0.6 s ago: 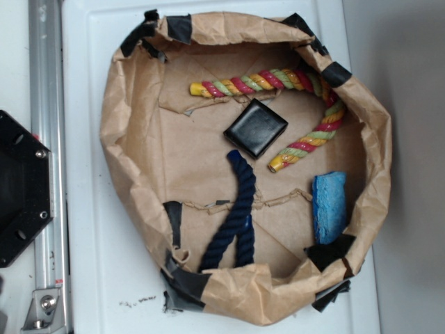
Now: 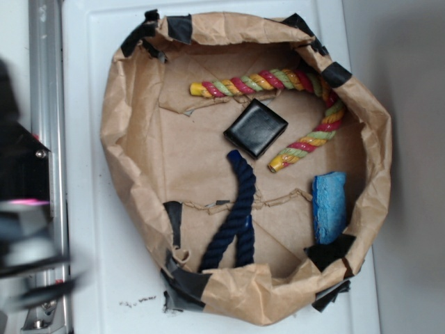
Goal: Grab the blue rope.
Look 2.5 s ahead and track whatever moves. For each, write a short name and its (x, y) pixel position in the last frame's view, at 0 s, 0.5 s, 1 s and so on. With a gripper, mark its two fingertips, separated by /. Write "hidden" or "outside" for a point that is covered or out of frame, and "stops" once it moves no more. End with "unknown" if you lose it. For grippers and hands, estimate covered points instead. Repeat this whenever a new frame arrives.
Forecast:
dark blue rope: (235, 220) (235, 220) (235, 220) (243, 192) (252, 163) (259, 141)
black robot gripper: outside (231, 193)/(195, 183) (250, 207)/(217, 199) (250, 189)/(223, 180) (249, 172)/(228, 160) (249, 157)/(233, 145)

